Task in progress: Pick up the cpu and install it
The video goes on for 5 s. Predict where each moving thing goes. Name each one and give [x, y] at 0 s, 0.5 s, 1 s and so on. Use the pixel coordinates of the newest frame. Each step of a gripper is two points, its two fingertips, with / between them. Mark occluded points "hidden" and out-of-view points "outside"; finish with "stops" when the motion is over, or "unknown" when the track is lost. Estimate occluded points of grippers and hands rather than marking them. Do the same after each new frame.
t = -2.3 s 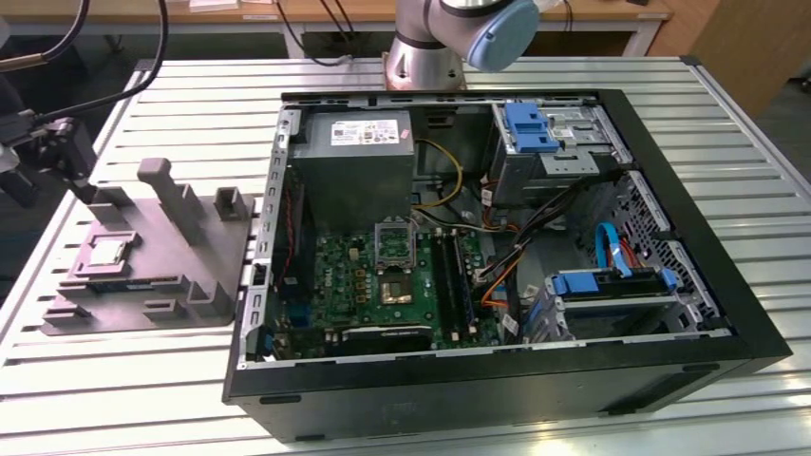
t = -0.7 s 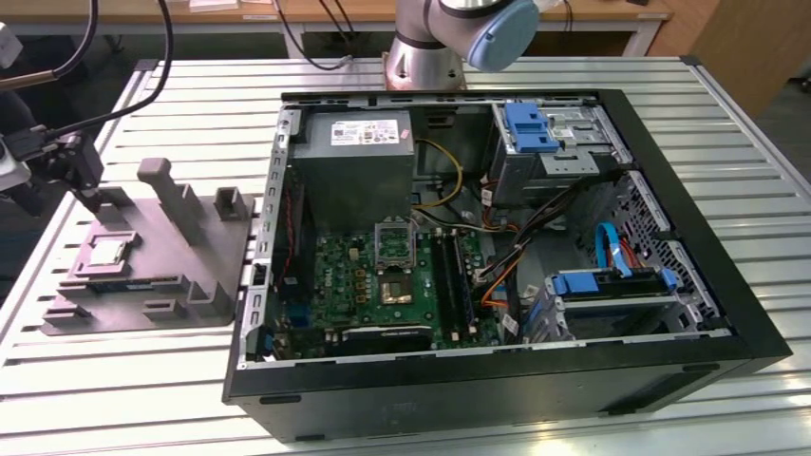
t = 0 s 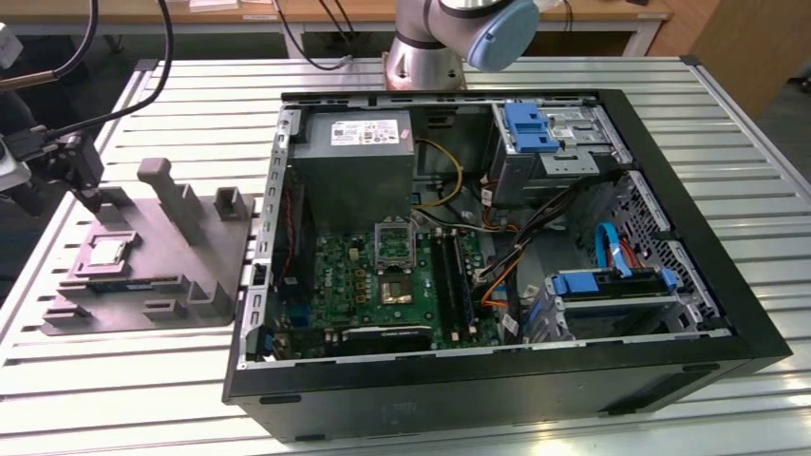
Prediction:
gripper: [101, 214]/[50, 219] [101, 215]/[51, 219] [104, 219]/[55, 224] [108, 224]/[59, 228] [111, 229]/[63, 233] [115, 233]/[68, 237] [119, 237]/[73, 241] [122, 242]/[77, 246] [126, 247]/[81, 250] [128, 250]/[84, 253] [130, 253]/[86, 255]

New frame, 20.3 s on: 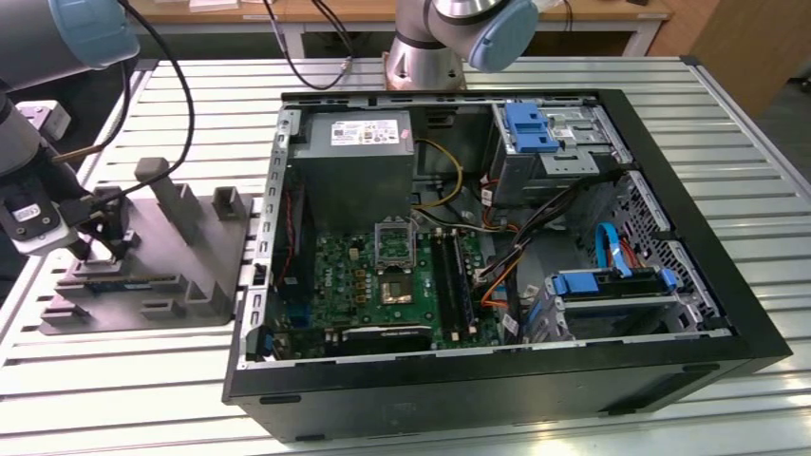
silver square CPU: [103, 252] [100, 250] [98, 248] [95, 246] [93, 244] [92, 244] [91, 243] stops
gripper: [126, 258]/[96, 261] [124, 257]/[94, 260] [123, 256]/[92, 258] [121, 254]/[90, 257] [119, 253]/[89, 256] [117, 251]/[86, 254] [117, 251]/[86, 253] stops

